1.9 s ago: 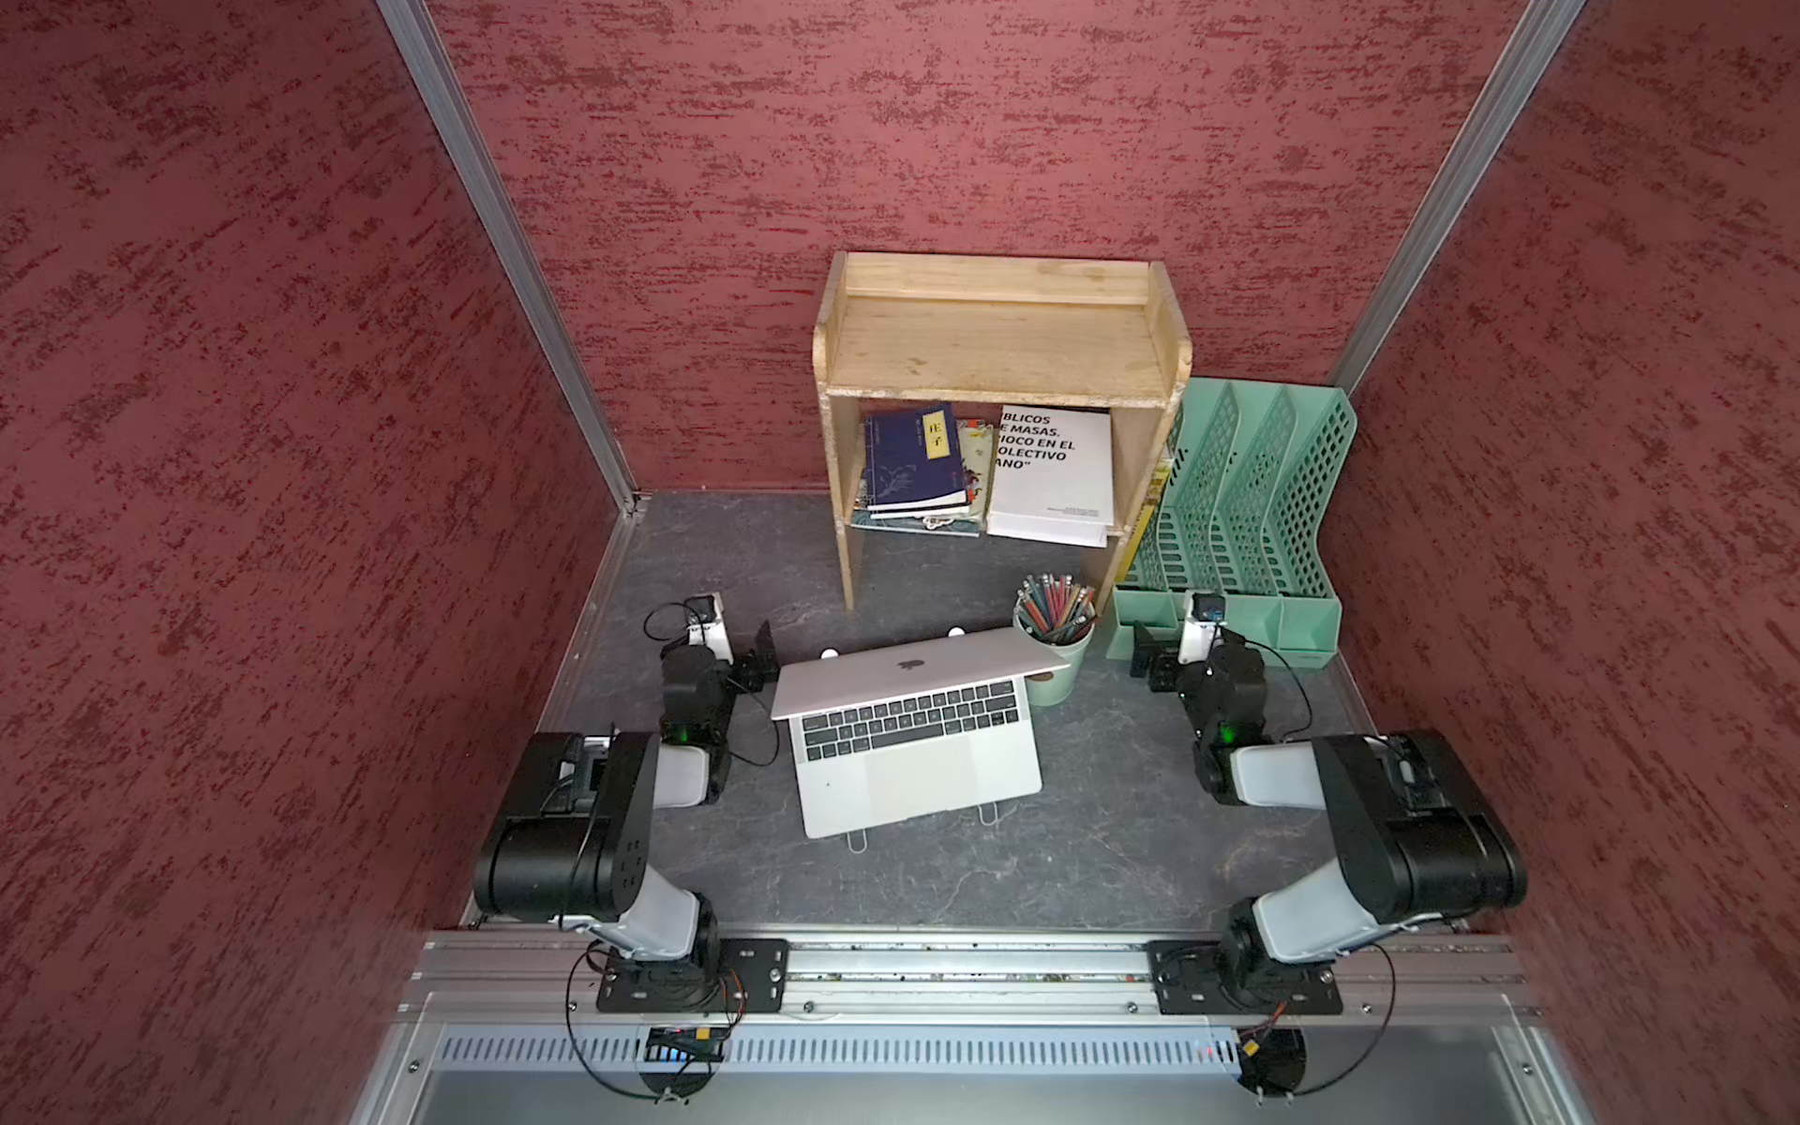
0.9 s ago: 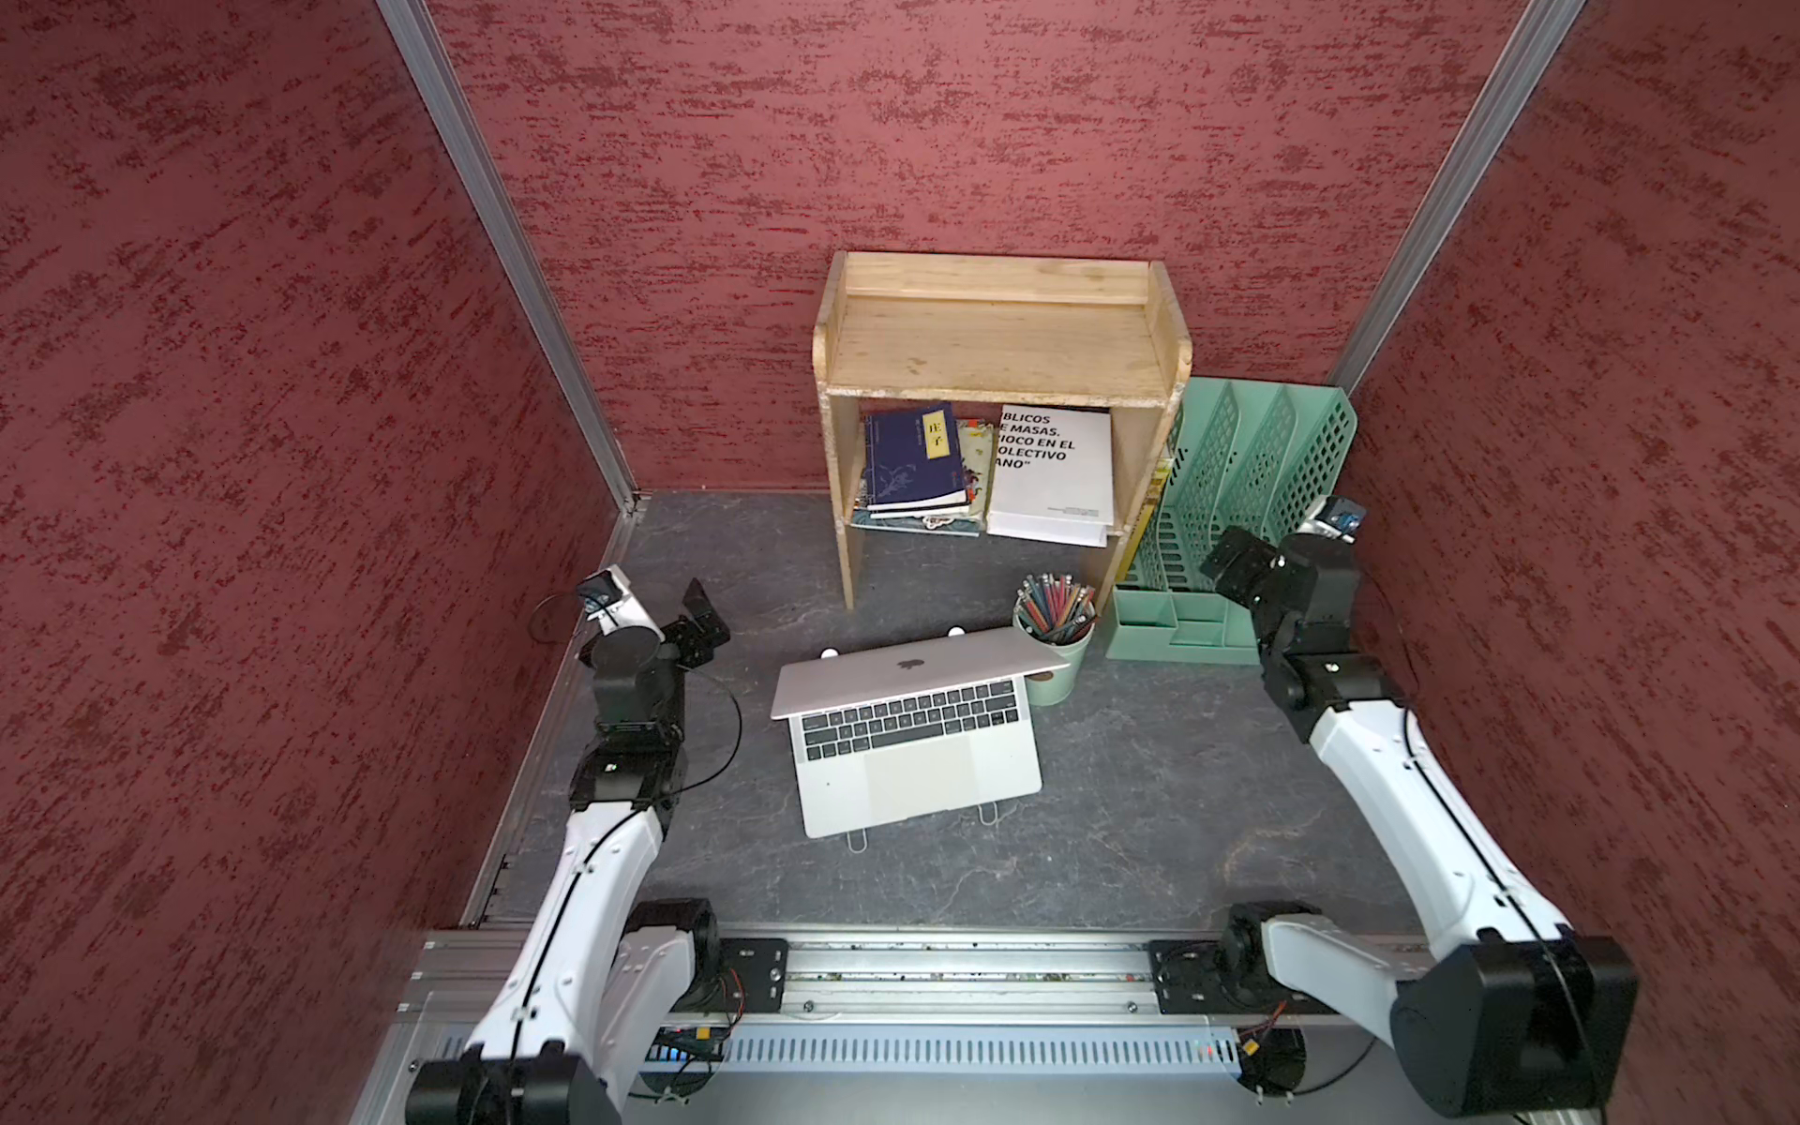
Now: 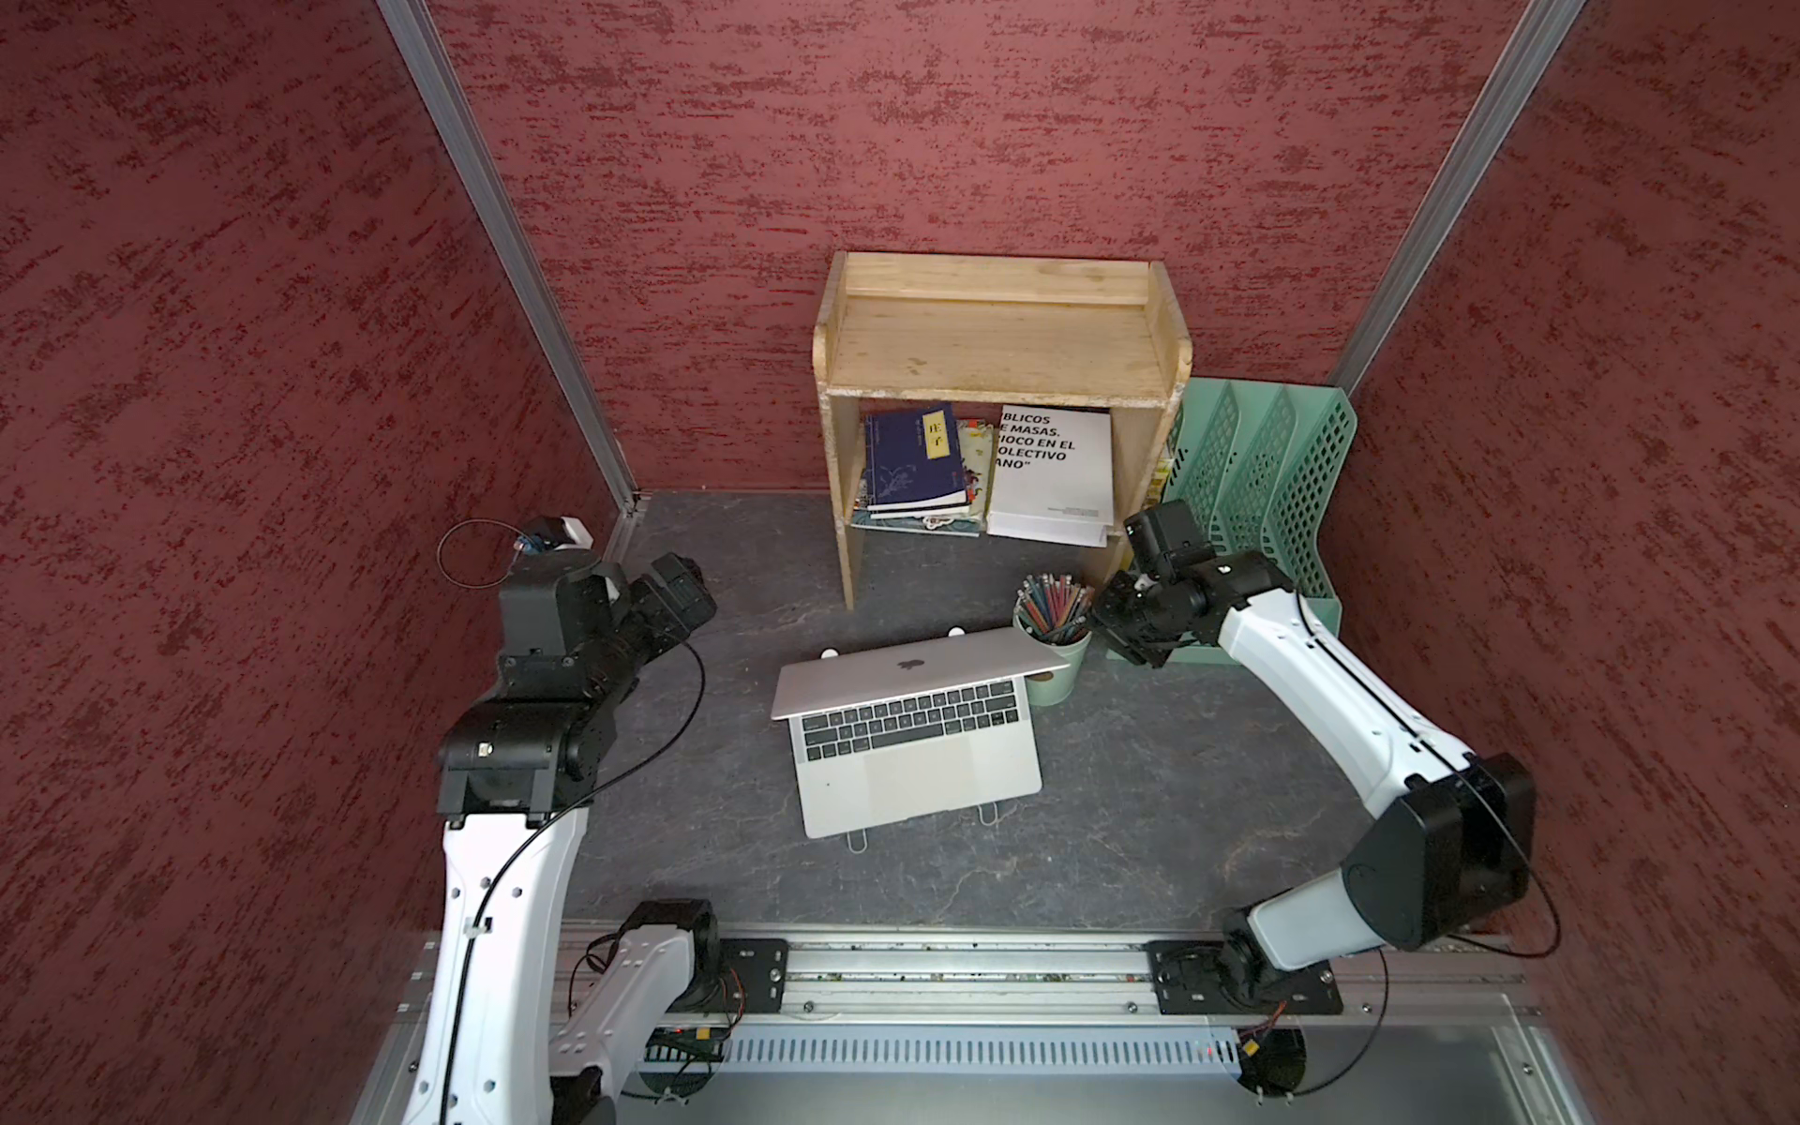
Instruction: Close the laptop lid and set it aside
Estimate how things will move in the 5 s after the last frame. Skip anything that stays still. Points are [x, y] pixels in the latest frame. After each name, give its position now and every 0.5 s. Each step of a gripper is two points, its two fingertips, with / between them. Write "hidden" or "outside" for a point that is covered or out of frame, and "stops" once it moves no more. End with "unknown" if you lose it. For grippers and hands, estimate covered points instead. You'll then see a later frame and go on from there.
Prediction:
green pencil cup: [1052, 647] [1049, 650] [1042, 642] [1055, 648] [1119, 682] [1234, 689] [1294, 686] stops
robot's left gripper: [618, 613]/[693, 566] [626, 612]/[700, 567] [632, 615]/[704, 570] [635, 620]/[703, 572] [634, 616]/[700, 565] [668, 606]/[727, 558] [731, 579]/[781, 535] [735, 611]/[786, 561] [730, 658]/[784, 603] [726, 693]/[783, 635] [720, 773]/[774, 710]
robot's right gripper: [1087, 623]/[1108, 641] [1070, 640]/[1087, 655] [1069, 636]/[1078, 643] [1091, 655]/[1095, 658] [1189, 700]/[1193, 703] [1315, 711]/[1320, 714] [1358, 691]/[1363, 694] [1353, 684]/[1358, 687] [1333, 645]/[1401, 699] [1228, 595]/[1287, 657] [1058, 637]/[1128, 672]

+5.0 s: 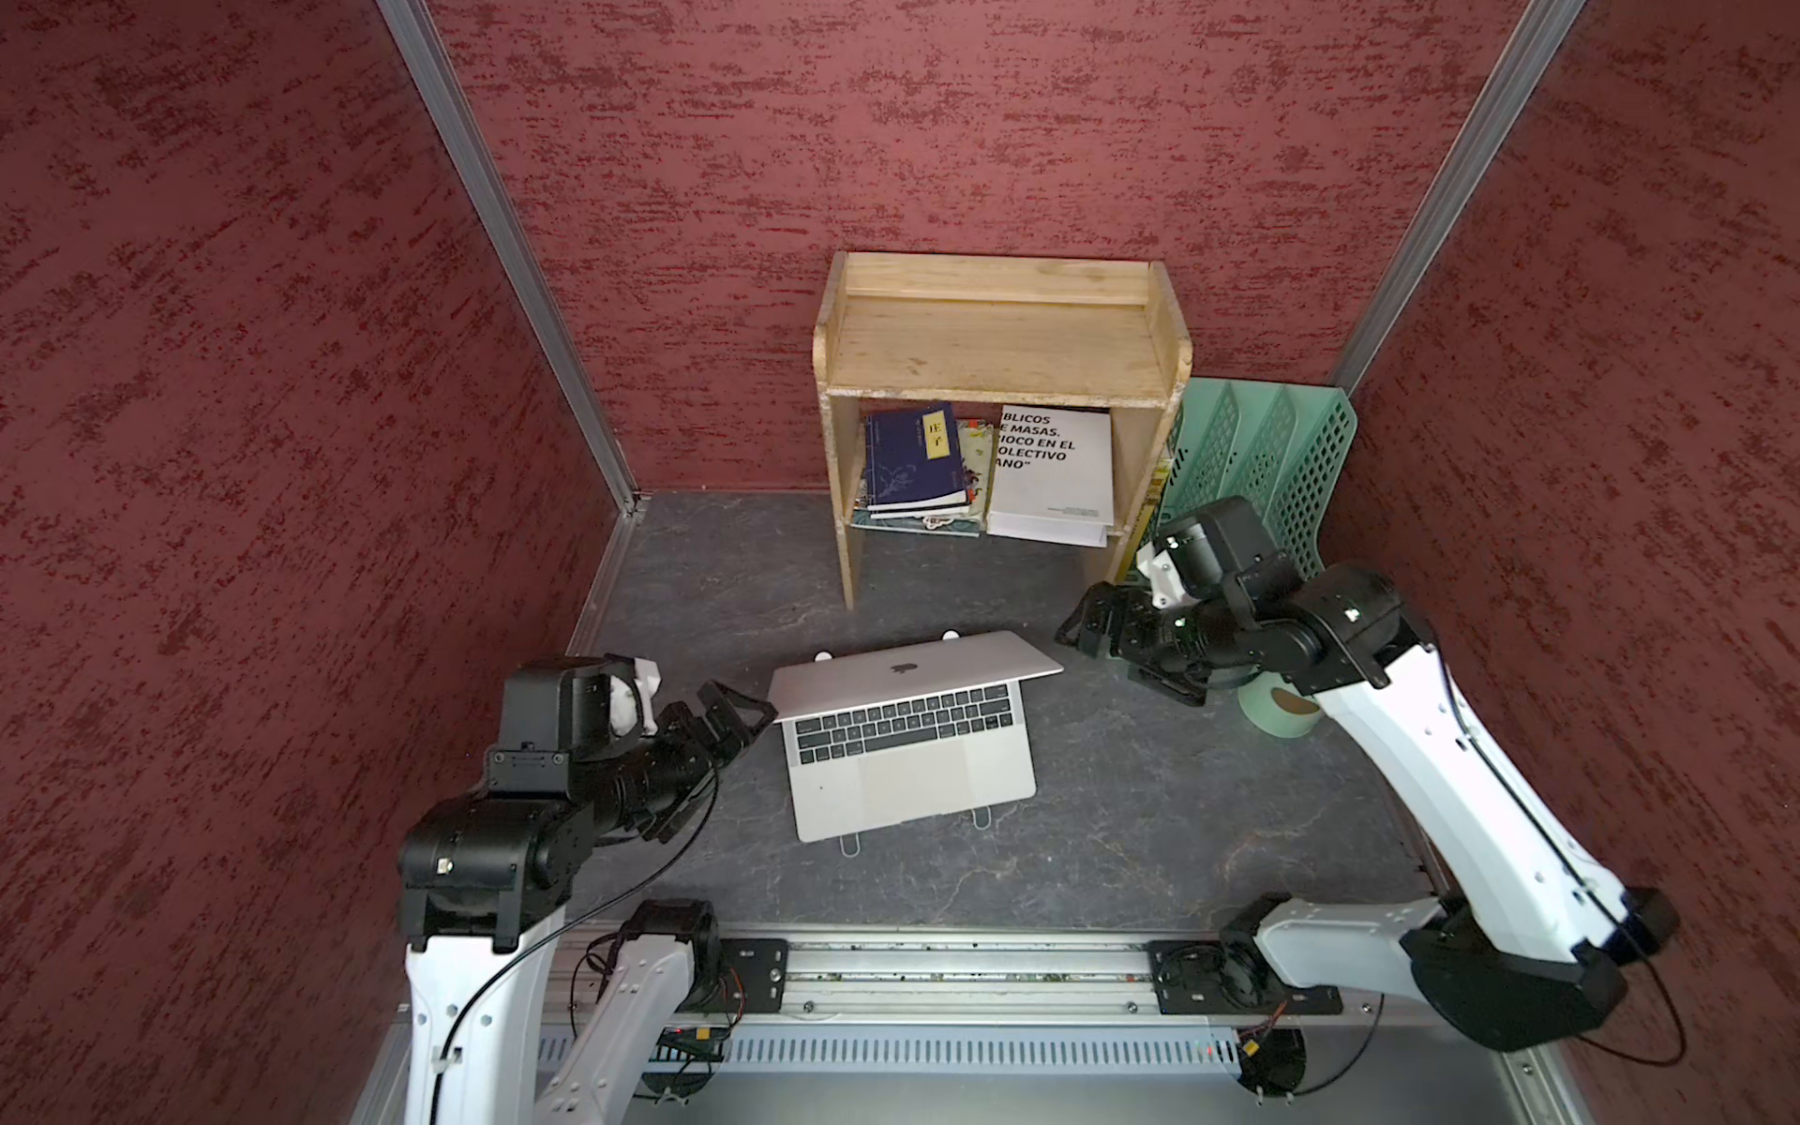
robot's left gripper: [720, 773]/[774, 710] [725, 785]/[776, 720] [730, 793]/[783, 728] [718, 798]/[774, 732] [718, 791]/[774, 725] [724, 793]/[778, 727] [730, 793]/[782, 728] [736, 796]/[787, 731] [765, 786]/[802, 739] [776, 761]/[806, 731] [783, 747]/[813, 728]
robot's right gripper: [1058, 637]/[1128, 672] [1008, 676]/[1082, 702] [1008, 704]/[1080, 731] [1010, 736]/[1082, 760] [1017, 767]/[1091, 786] [1008, 782]/[1080, 796] [1002, 786]/[1073, 796] [997, 786]/[1068, 795] [1002, 736]/[1068, 736] [1015, 710]/[1065, 708] [1001, 725]/[1035, 728]

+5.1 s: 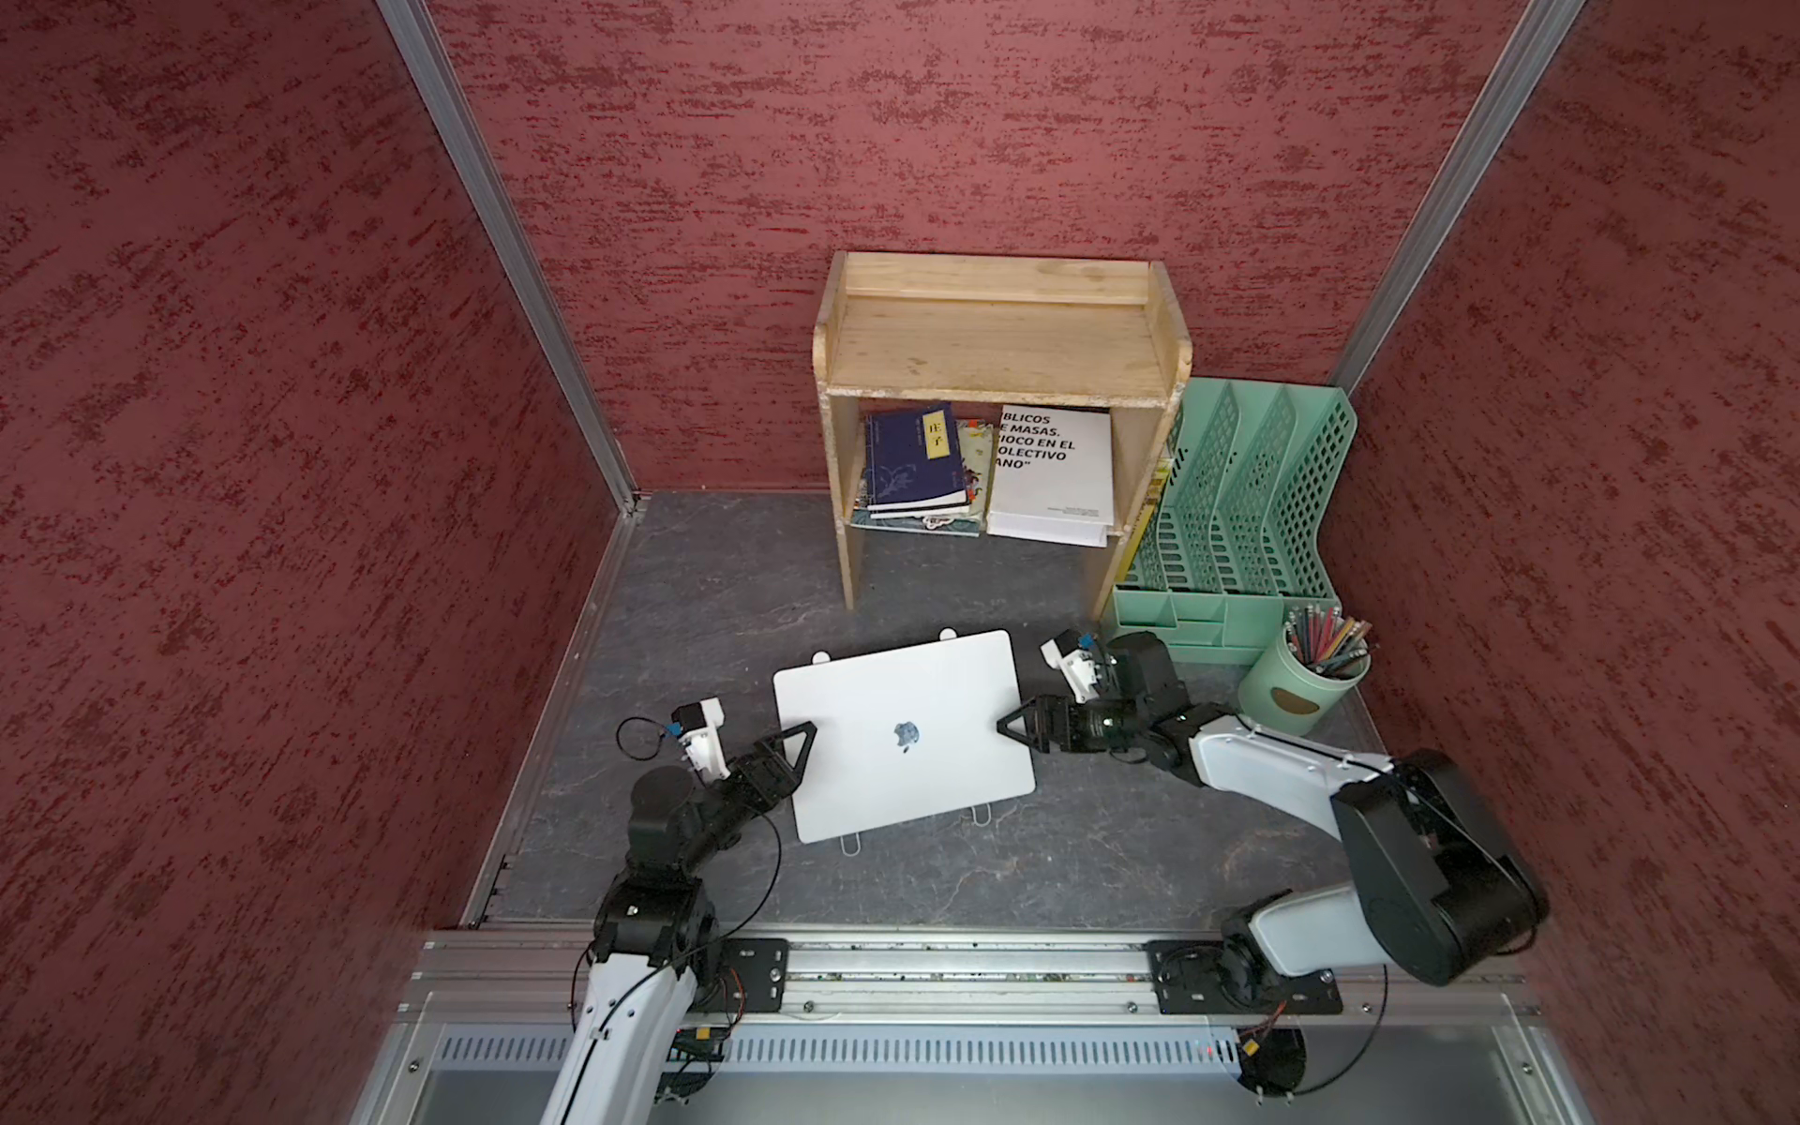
silver laptop: [903, 737] [903, 737] [906, 737] [902, 729] [893, 715] [886, 680] [888, 634] [925, 541] [963, 448] [993, 373] [995, 366]
robot's left gripper: [783, 749]/[815, 729] [796, 760]/[827, 741] [801, 761]/[826, 748] [797, 753]/[819, 742] [785, 741]/[806, 730] [771, 728]/[789, 718] [756, 638]/[774, 627] [774, 464]/[788, 450] [817, 374]/[825, 362] [853, 330]/[858, 321] [850, 294]/[853, 290]
robot's right gripper: [998, 726]/[1030, 729] [989, 727]/[1013, 732] [991, 726]/[1008, 731] [994, 710]/[1006, 714] [987, 697]/[996, 699] [980, 691]/[987, 694] [989, 608]/[994, 613] [1039, 475]/[1040, 482] [1071, 424]/[1070, 432] [1103, 378]/[1099, 388] [1107, 373]/[1102, 385]

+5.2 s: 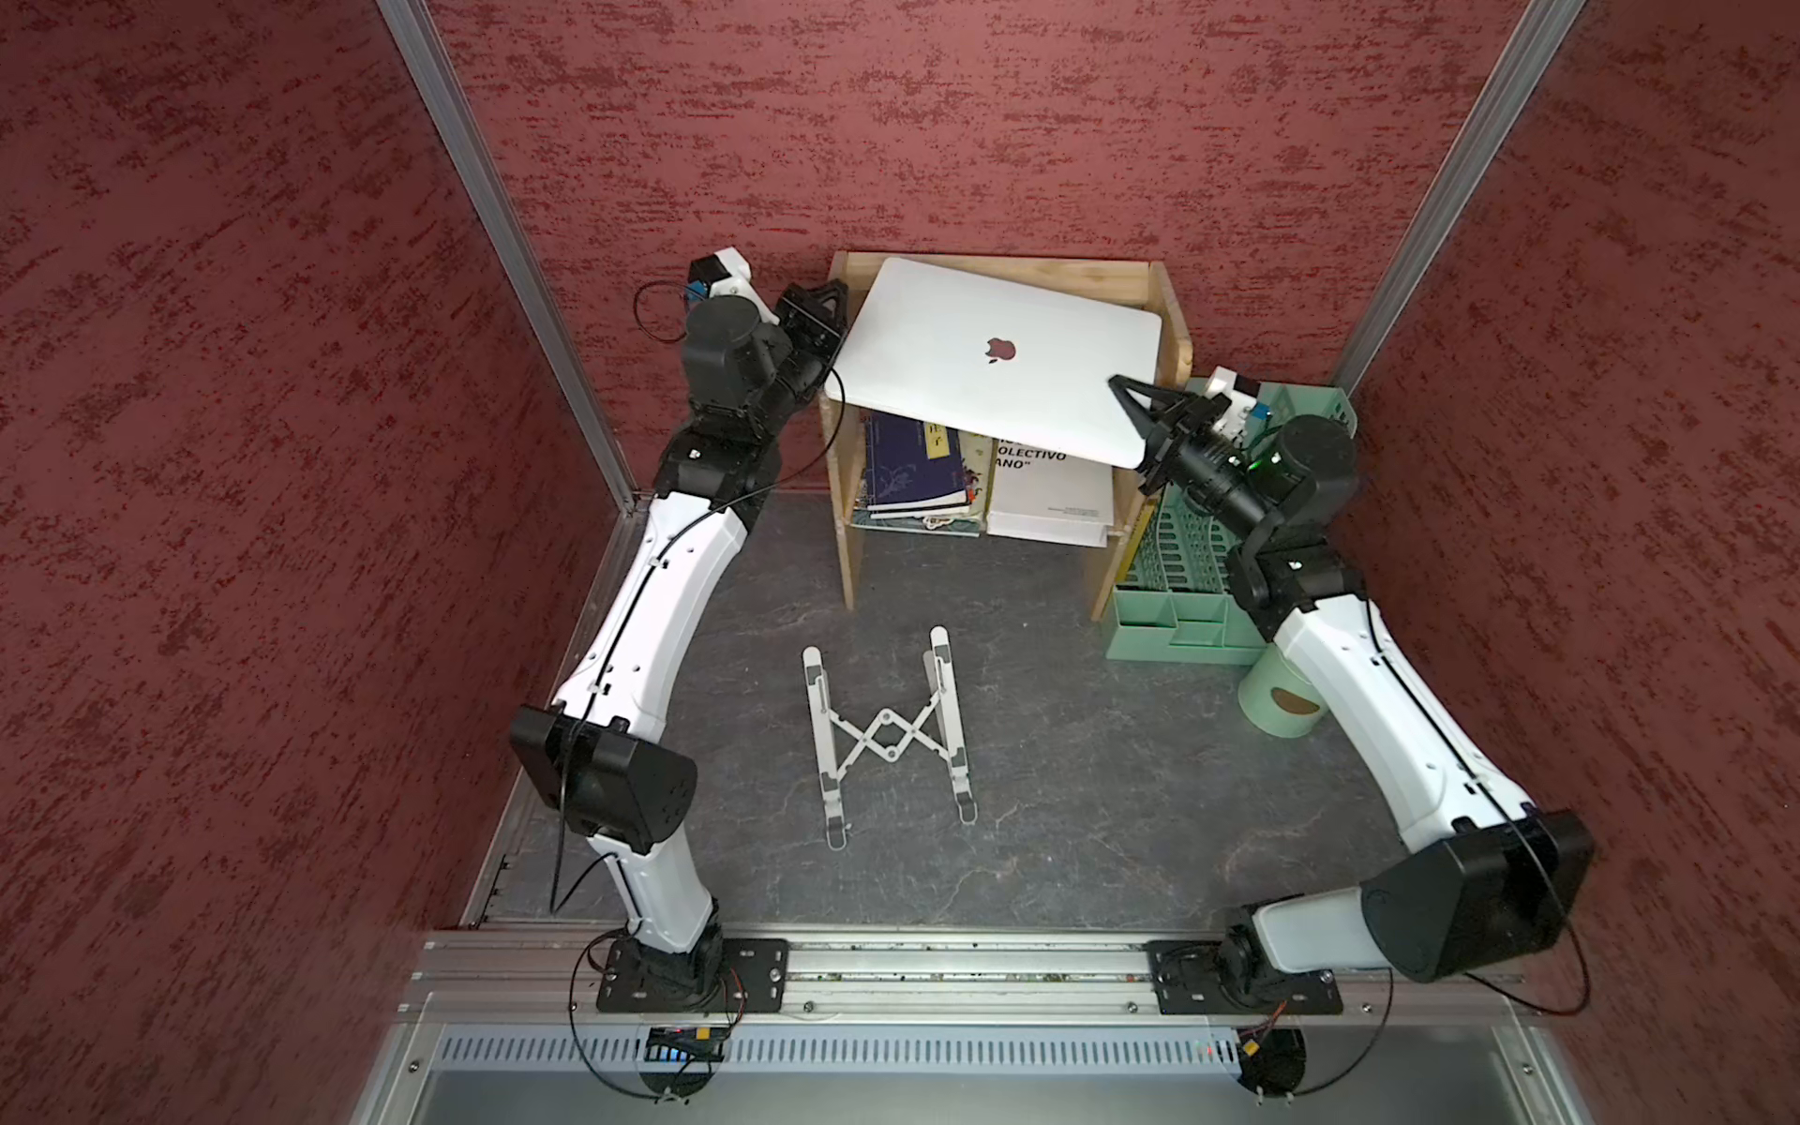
silver laptop: [996, 363] [953, 402] [952, 402] [948, 402] [945, 401] [947, 397] [952, 389] [959, 375] [968, 362] [974, 350] [976, 337]
robot's left gripper: [854, 289]/[855, 286] [1005, 333]/[1005, 331] [957, 346]/[983, 333] [924, 537]/[954, 536] [946, 477]/[976, 478] [967, 477]/[993, 478] [974, 465]/[1000, 466] [976, 450]/[1001, 449] [986, 441]/[1009, 437] [981, 421]/[1001, 416] [978, 397]/[998, 391]
robot's right gripper: [1106, 381]/[1101, 392] [1053, 414]/[1049, 425] [1055, 409]/[1051, 421] [1056, 407]/[1052, 419] [1055, 407]/[1051, 419] [1056, 400]/[1052, 413] [1060, 393]/[1055, 411] [1082, 345]/[1056, 419] [1113, 377]/[1094, 453] [1124, 425]/[1111, 499] [1153, 467]/[1143, 538]

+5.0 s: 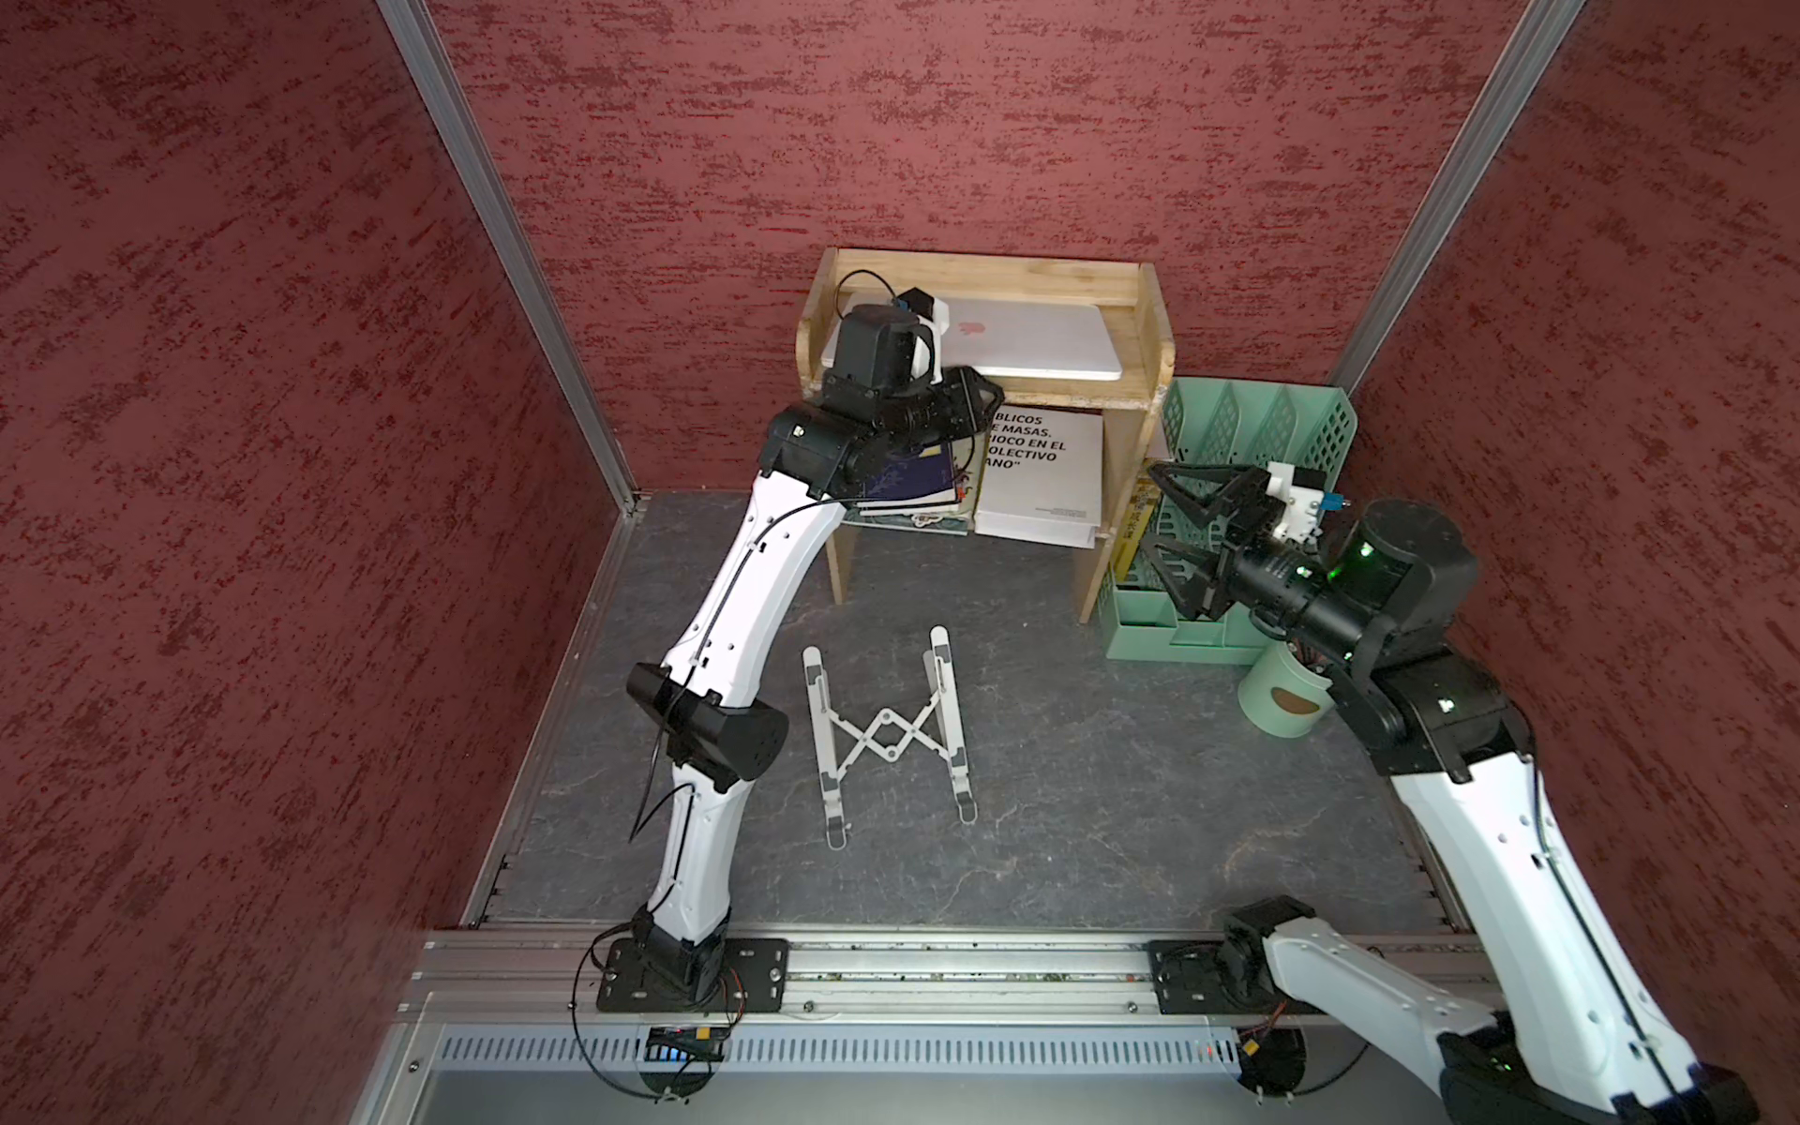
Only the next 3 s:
robot's left gripper: [978, 397]/[998, 391] [986, 435]/[1008, 430] [900, 502]/[975, 504] [684, 635]/[766, 621] [656, 695]/[727, 674] [691, 646]/[756, 636] [697, 627]/[763, 620]
robot's right gripper: [1153, 467]/[1143, 538] [1155, 473]/[1150, 541] [1113, 504]/[1148, 547] [1142, 598]/[1220, 608] [1158, 656]/[1231, 663] [1136, 641]/[1203, 639] [1134, 627]/[1200, 625]

